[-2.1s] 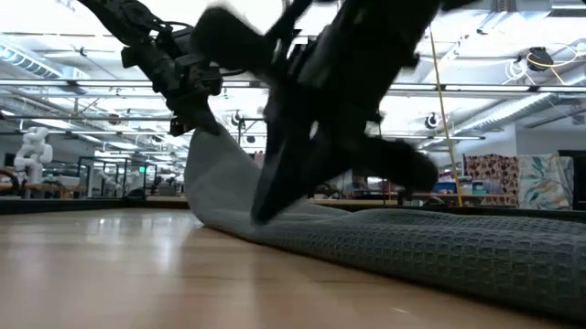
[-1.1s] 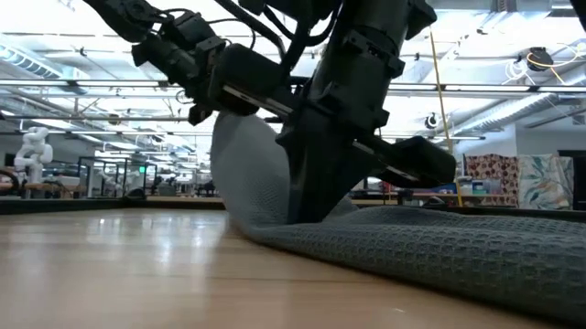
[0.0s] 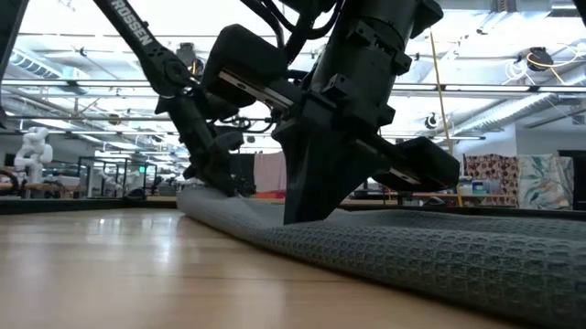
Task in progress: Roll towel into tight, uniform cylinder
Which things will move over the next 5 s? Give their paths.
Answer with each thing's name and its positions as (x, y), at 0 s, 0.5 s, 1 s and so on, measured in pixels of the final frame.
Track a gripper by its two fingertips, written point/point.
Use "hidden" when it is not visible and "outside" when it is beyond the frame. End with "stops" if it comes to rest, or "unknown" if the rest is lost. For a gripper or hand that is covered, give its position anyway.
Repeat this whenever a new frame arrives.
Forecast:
gray waffle-weave towel: (394, 245) (394, 245) (392, 245) (390, 243) (389, 242) (389, 241) (385, 260) (396, 258) (403, 247) stops
robot's left gripper: (229, 196)/(232, 195) (223, 161)/(226, 147) (184, 212)/(184, 211) (216, 196)/(216, 194) (215, 184)/(217, 183) (179, 182)/(178, 176) (199, 215)/(200, 217) (227, 195)/(229, 196) (187, 165)/(195, 161) (184, 186)/(206, 178) (197, 209)/(212, 205)
robot's right gripper: (300, 257)/(300, 257) (299, 257)/(300, 257) (299, 257)/(299, 257) (297, 256)/(297, 256) (303, 182)/(303, 182) (530, 110)/(530, 110) outside (257, 272)/(257, 272) (281, 169)/(281, 169) (332, 88)/(332, 88) (353, 97)/(353, 97)

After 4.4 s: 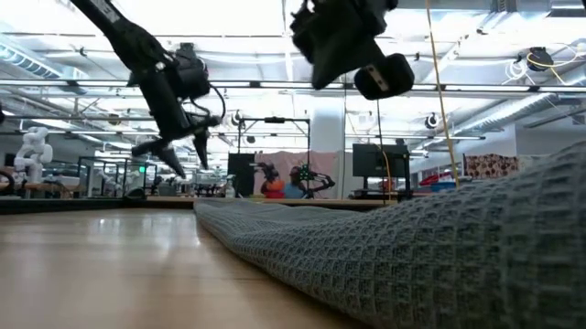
gray waffle-weave towel: (403, 247) (403, 244) (403, 241) (388, 236) (364, 230) (339, 224) (334, 223) (318, 223) (277, 223) (246, 222) (238, 222)
robot's left gripper: (186, 177)/(206, 169) (189, 210)/(207, 204) (217, 202)/(218, 202) (243, 165)/(243, 165) (250, 159)/(250, 159) (219, 177)/(224, 178) (202, 146)/(214, 145) (203, 193)/(217, 186) (243, 191)/(250, 188) (268, 171)/(274, 168) (251, 133)/(255, 127)
robot's right gripper: (316, 86)/(316, 86) (354, 97)/(354, 97) (351, 101)/(351, 101) (351, 103)/(351, 103) (344, 105)/(344, 105) (344, 105)/(344, 105) (302, 131)/(302, 131) (282, 148)/(282, 148) (274, 226)/(274, 226) (262, 223)/(262, 223) (289, 139)/(289, 139)

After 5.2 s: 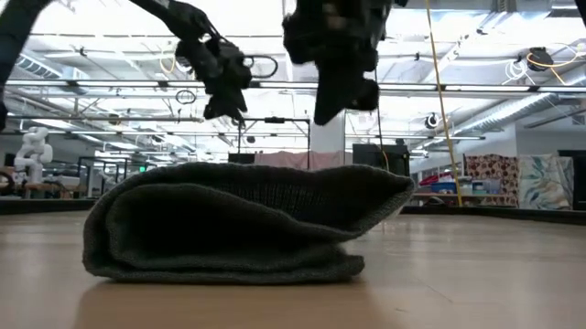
gray waffle-weave towel: (238, 222) (238, 222) (238, 222) (238, 222) (238, 222) (235, 219) (248, 216) (268, 214) (262, 214) stops
robot's left gripper: (242, 119)/(245, 110) (232, 125)/(235, 113) (235, 109)/(233, 94) (250, 93)/(245, 87) (261, 57)/(258, 42) (231, 202)/(231, 204) (248, 226)/(248, 227) (247, 175)/(247, 176) (193, 114)/(160, 110) (201, 158)/(141, 206) (216, 170)/(153, 225)
robot's right gripper: (317, 123)/(317, 123) (335, 90)/(335, 90) (312, 88)/(312, 88) (301, 129)/(301, 129) (323, 145)/(323, 145) (309, 183)/(309, 183) (305, 224)/(305, 224) (305, 172)/(305, 172) (367, 139)/(365, 139) (377, 131)/(363, 137) (390, 130)/(374, 139)

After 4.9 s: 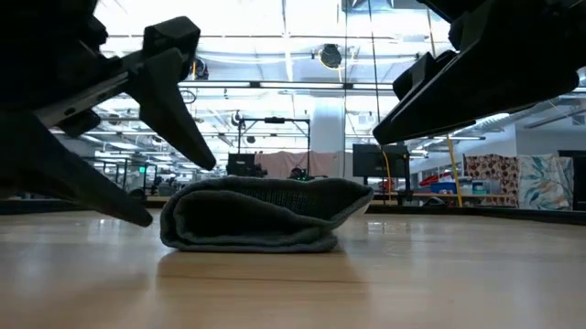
gray waffle-weave towel: (262, 214) (265, 218) (267, 221) (268, 221) (268, 222) (264, 227) (265, 208) (267, 188) (263, 197) (281, 221) (302, 241)
robot's left gripper: (213, 166)/(151, 221) (217, 193)/(161, 237) (186, 249)/(180, 253) (187, 250)/(183, 252) (186, 250)/(183, 252) (188, 250)/(185, 252) (174, 235)/(171, 238) (158, 89)/(153, 87) (141, 169)/(138, 167) (94, 64)/(88, 57) (146, 285)/(144, 284)
robot's right gripper: (391, 129)/(374, 138) (388, 129)/(372, 138) (417, 169)/(390, 166) (357, 210)/(319, 162) (356, 255)/(317, 203) (322, 262)/(302, 236) (312, 257)/(309, 253) (355, 155)/(353, 156) (341, 175)/(341, 176) (411, 107)/(410, 110) (387, 222)/(386, 224)

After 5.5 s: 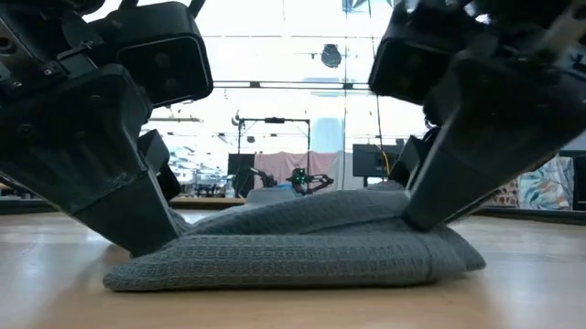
gray waffle-weave towel: (299, 243) (302, 238) (301, 241) (289, 240) (275, 239) (261, 238) (275, 241) (286, 239) (298, 238) (321, 207) (290, 225)
robot's left gripper: (141, 299)/(138, 298) (145, 297)/(143, 297) (147, 296)/(145, 295) (156, 281)/(154, 280) (203, 128)/(180, 86) (222, 104)/(173, 58) (212, 235)/(158, 305) (214, 279)/(202, 307) (208, 245)/(206, 246) (239, 177)/(238, 173) (210, 211)/(209, 208)
robot's right gripper: (409, 224)/(394, 241) (539, 100)/(433, 120) (458, 185)/(365, 162) (402, 294)/(347, 252) (400, 302)/(352, 267) (397, 302)/(353, 271) (394, 299)/(353, 272) (391, 252)/(348, 233) (470, 205)/(384, 165) (397, 202)/(350, 170) (374, 251)/(364, 245)

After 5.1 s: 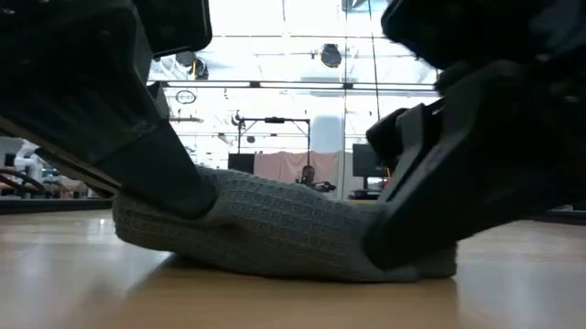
gray waffle-weave towel: (284, 228) (244, 233) (238, 227) (241, 227) (267, 228) (292, 219) (305, 216) (306, 214) (317, 205) (329, 205) (337, 210)
robot's left gripper: (206, 210)/(204, 206) (165, 175)/(121, 144) (180, 160)/(127, 138) (217, 219)/(196, 225) (222, 243)/(221, 243) (301, 176)/(301, 173) (277, 215)/(278, 213) (282, 209)/(284, 205) (284, 211)/(285, 208) (312, 209)/(313, 206) (312, 217)/(314, 213)
robot's right gripper: (361, 255)/(359, 254) (363, 270)/(362, 270) (339, 248)/(339, 249) (338, 248)/(338, 249) (372, 185)/(362, 196) (578, 111)/(448, 96) (443, 199)/(384, 155) (393, 250)/(351, 215) (393, 229)/(363, 199) (491, 204)/(409, 140) (404, 246)/(363, 204)

